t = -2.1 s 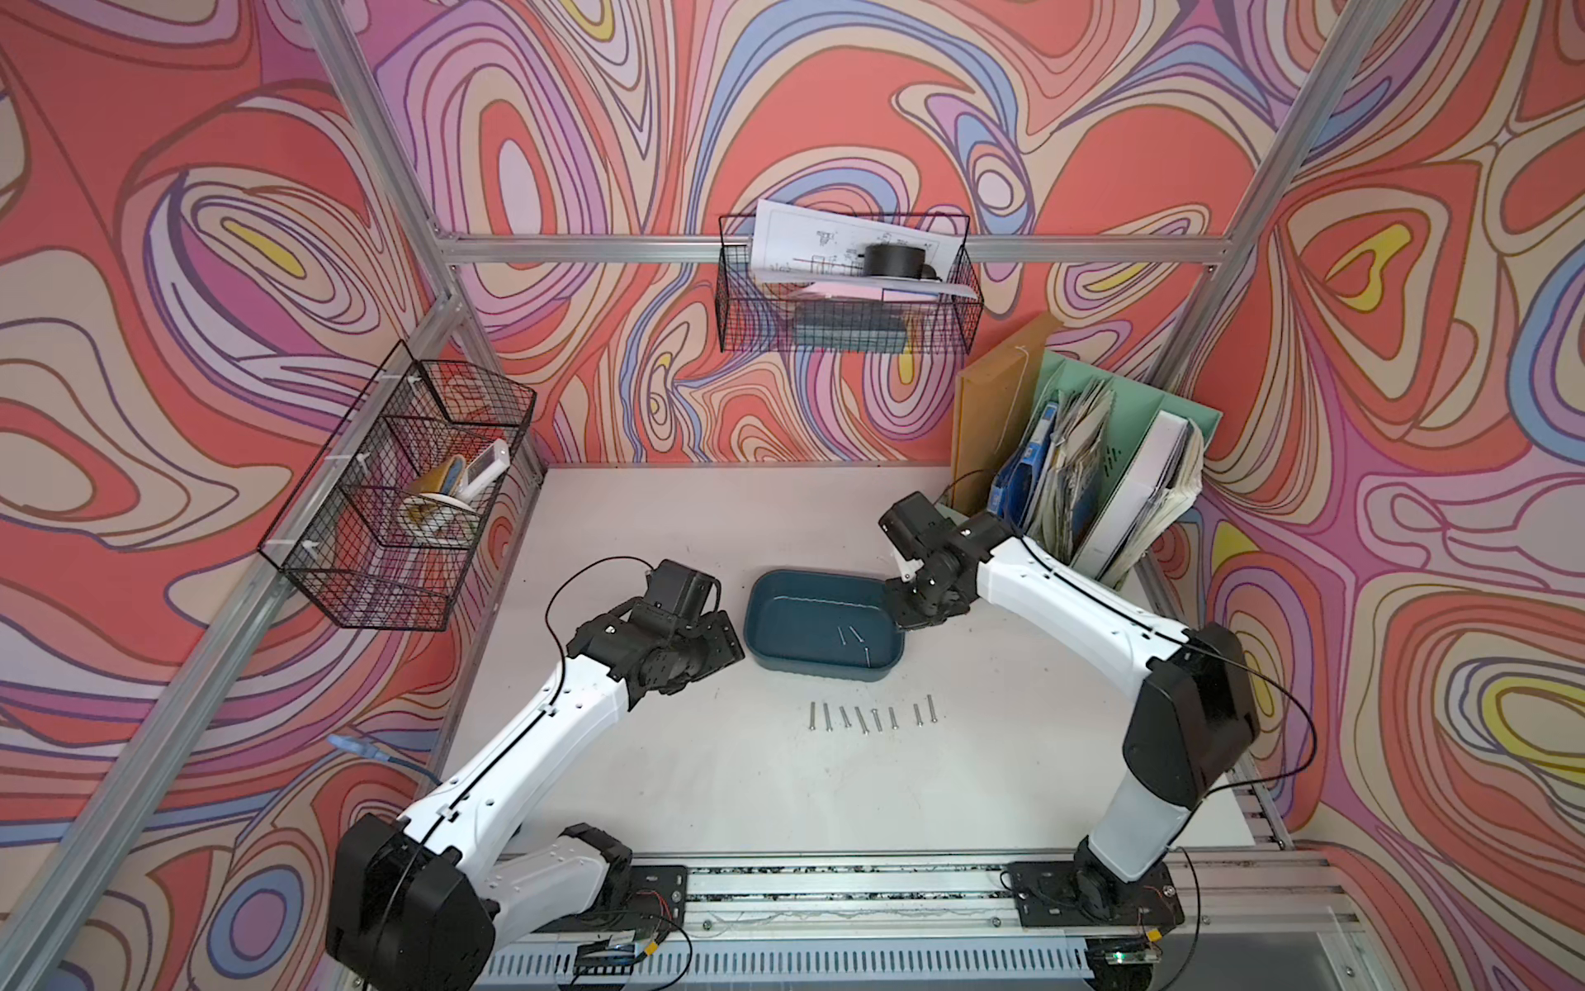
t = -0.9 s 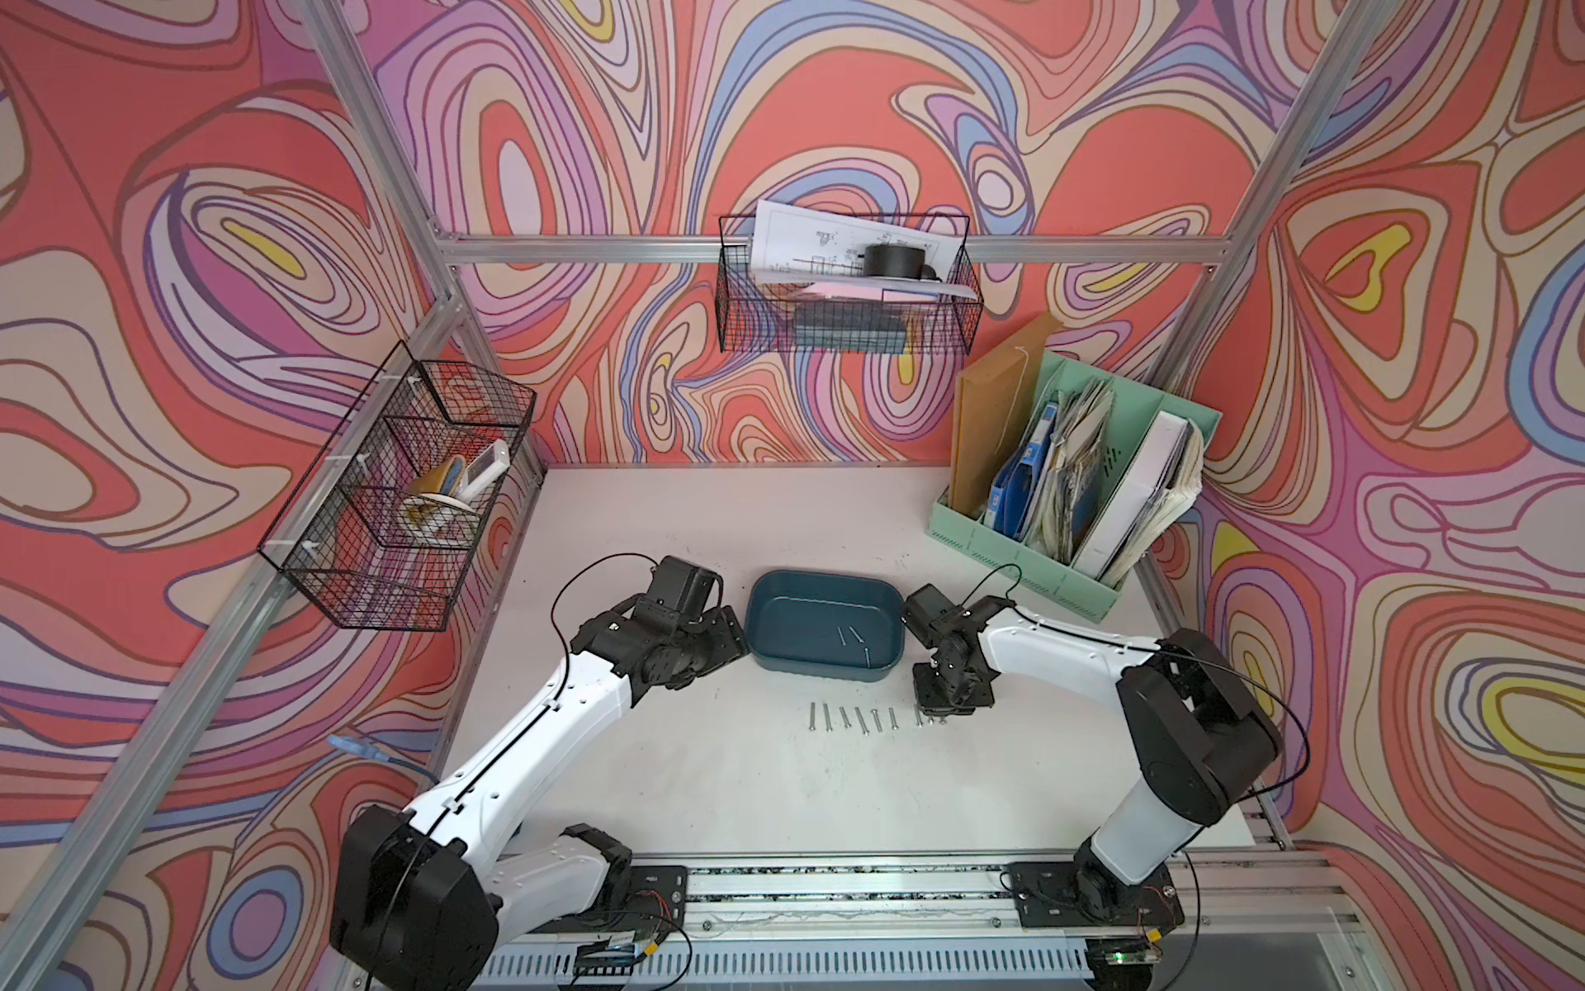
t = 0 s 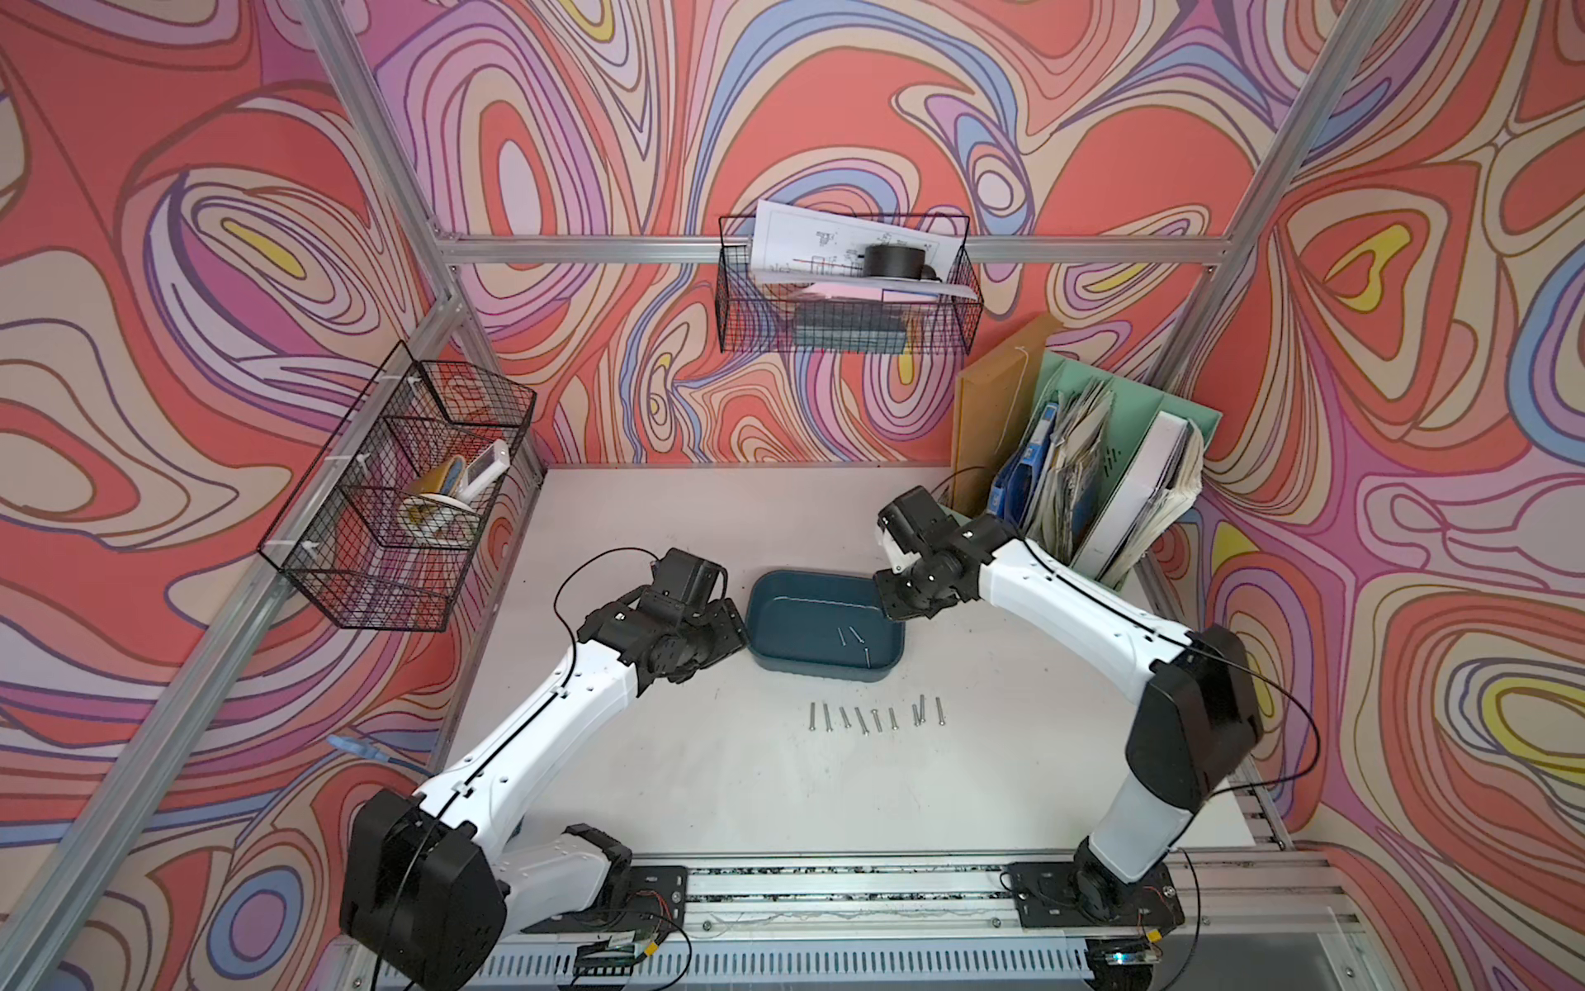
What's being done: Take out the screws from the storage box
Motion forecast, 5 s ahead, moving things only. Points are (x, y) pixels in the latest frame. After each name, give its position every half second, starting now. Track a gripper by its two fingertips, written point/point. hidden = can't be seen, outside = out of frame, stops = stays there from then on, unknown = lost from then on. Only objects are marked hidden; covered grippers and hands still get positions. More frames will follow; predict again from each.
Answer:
small metal screw: (859, 639) (859, 639) (859, 639) (859, 639) (859, 639) hidden hidden hidden hidden (956, 714) (956, 714)
left gripper: (745, 644)/(736, 609) (742, 607)/(735, 574) (733, 606)/(726, 572) (734, 610)/(727, 576) (736, 616)/(728, 582) (736, 627)/(728, 592) (738, 637)/(731, 600) (738, 637)/(731, 600) (738, 637)/(731, 601) (740, 628)/(733, 591) (734, 605)/(732, 570)
right gripper: (884, 614)/(896, 617) (864, 632)/(879, 631) (855, 635)/(870, 632) (853, 639)/(865, 638) (860, 635)/(867, 635) (874, 624)/(882, 624) (939, 681)/(946, 681) (951, 718)/(961, 718) (945, 697)/(958, 697) (923, 651)/(938, 651) (864, 630)/(879, 630)

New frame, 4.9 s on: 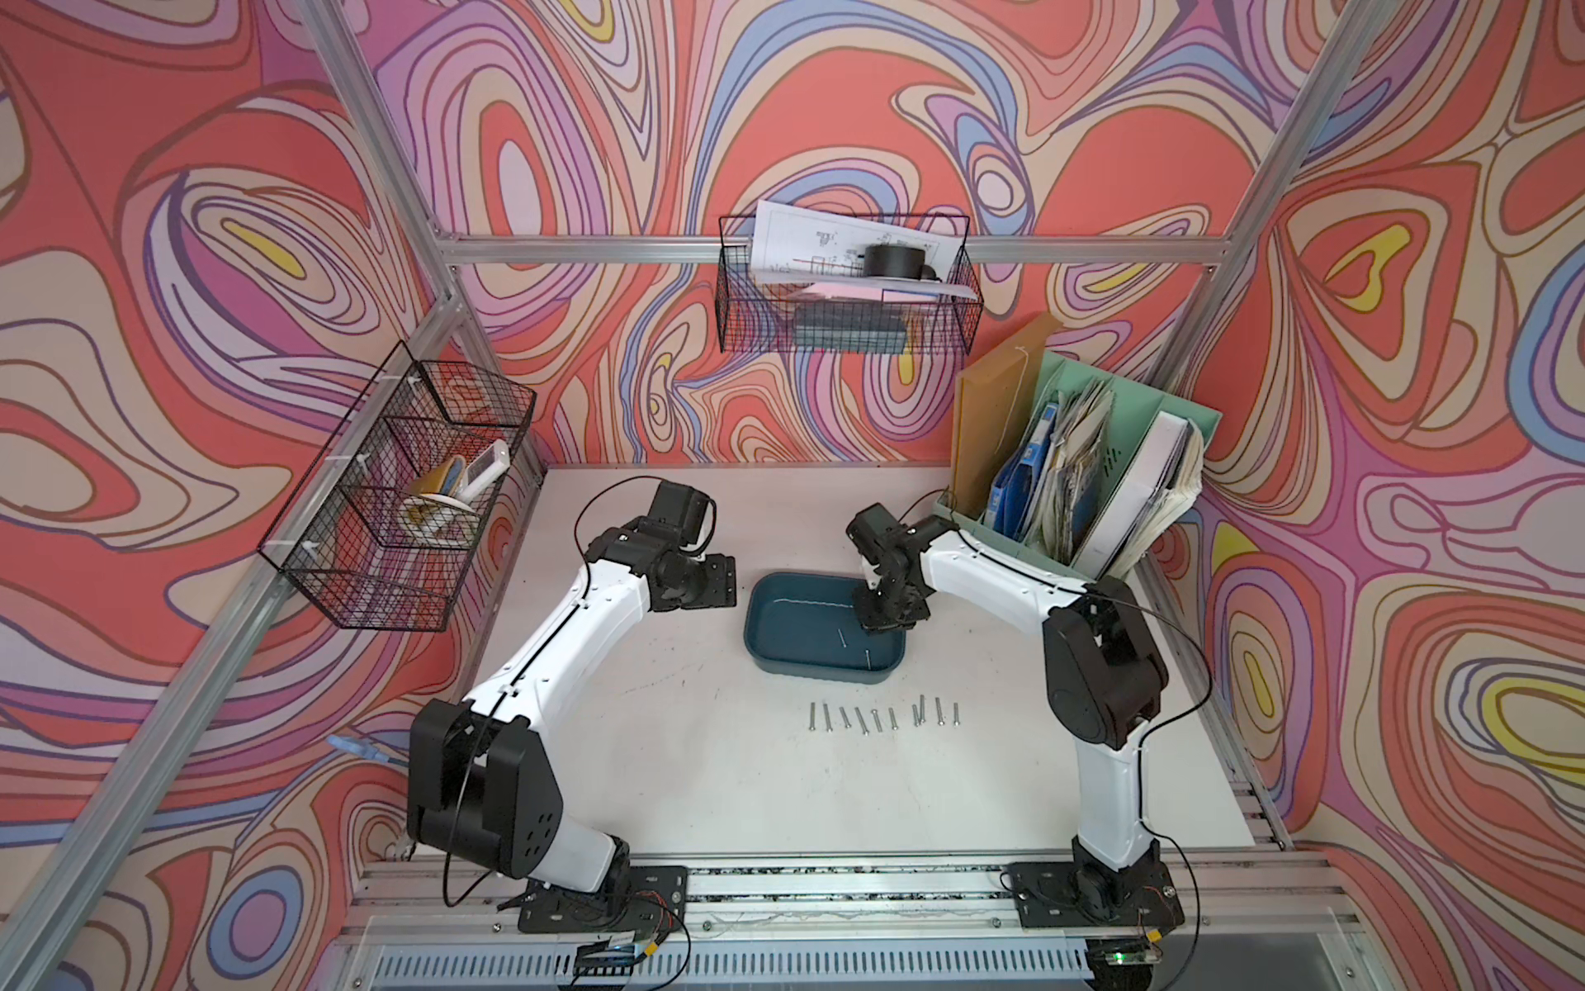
small metal screw: (842, 634) (842, 634) hidden hidden hidden hidden hidden hidden (971, 721) stops
left gripper: (736, 602)/(733, 567) (728, 617)/(728, 580) (726, 621)/(726, 584) (724, 625)/(724, 588) (728, 637)/(728, 597) (743, 642)/(741, 609) (773, 639)/(770, 617) (773, 636)/(770, 615) (770, 634)/(767, 613) (756, 634)/(754, 606) (741, 635)/(738, 597)
right gripper: (869, 629)/(884, 629) (842, 634)/(857, 634) (840, 637)/(852, 637) (838, 640)/(847, 640) (837, 624)/(844, 624) (892, 644)/(899, 644) (963, 711)/(971, 711) (963, 720)/(973, 720) (963, 716)/(976, 716) (915, 680)/(930, 679) (850, 642)/(865, 640)

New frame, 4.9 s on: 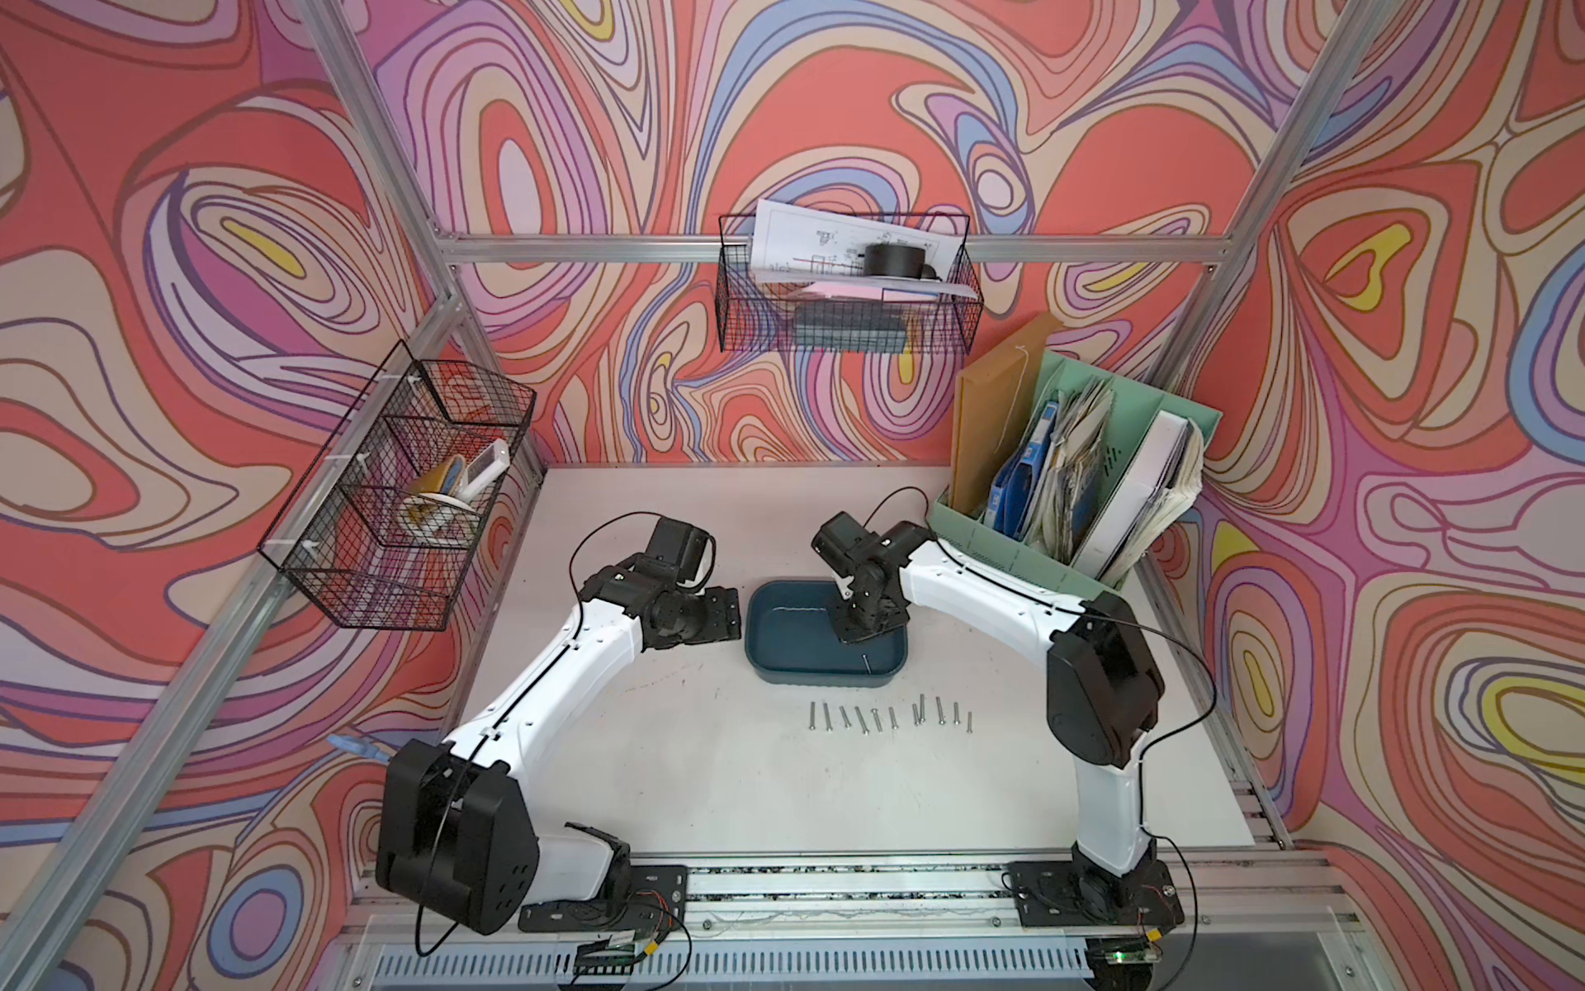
small metal screw: (864, 664) (864, 664) hidden hidden hidden hidden hidden hidden hidden (934, 711) (934, 711)
right gripper: (849, 639)/(864, 637) (852, 656)/(866, 653) (858, 669)/(871, 666) (847, 658)/(858, 655) (847, 640)/(854, 638) (855, 625)/(862, 622) (889, 637)/(897, 636) (922, 667)/(929, 667) (932, 701)/(939, 701) (929, 713)/(937, 713) (928, 714)/(940, 714)

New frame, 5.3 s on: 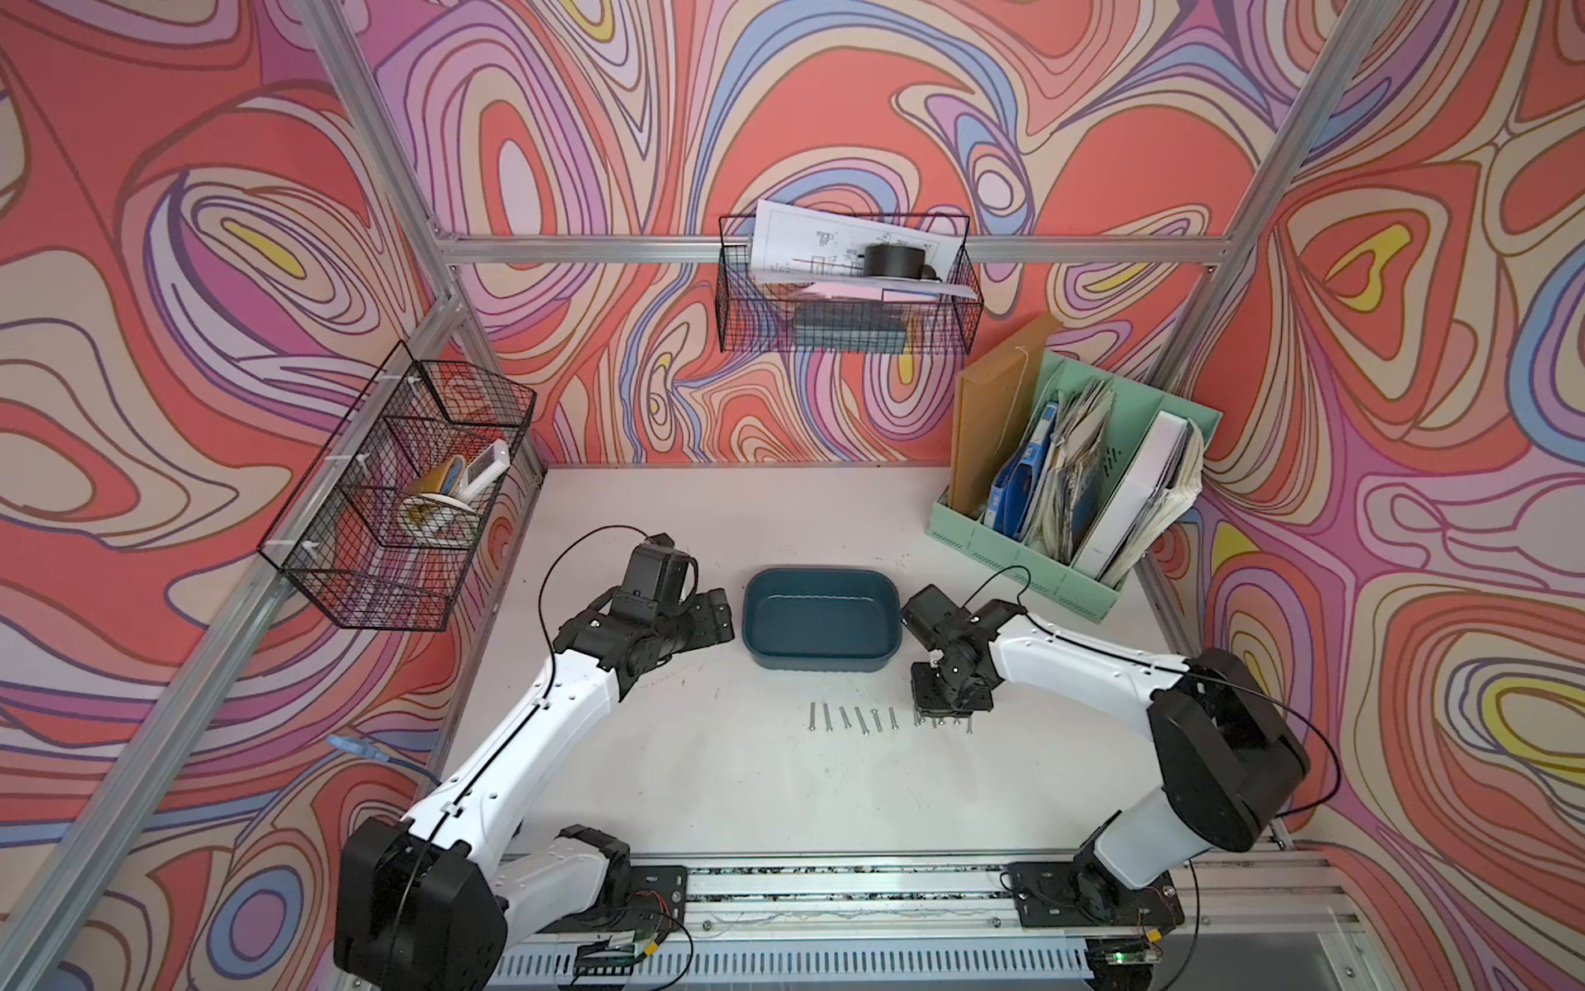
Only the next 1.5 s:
left gripper: (733, 637)/(726, 597) (727, 616)/(715, 572) (702, 615)/(661, 586) (673, 618)/(596, 610)
right gripper: (926, 711)/(941, 711) (922, 604)/(931, 567) (946, 587)/(983, 561) (976, 592)/(1050, 590)

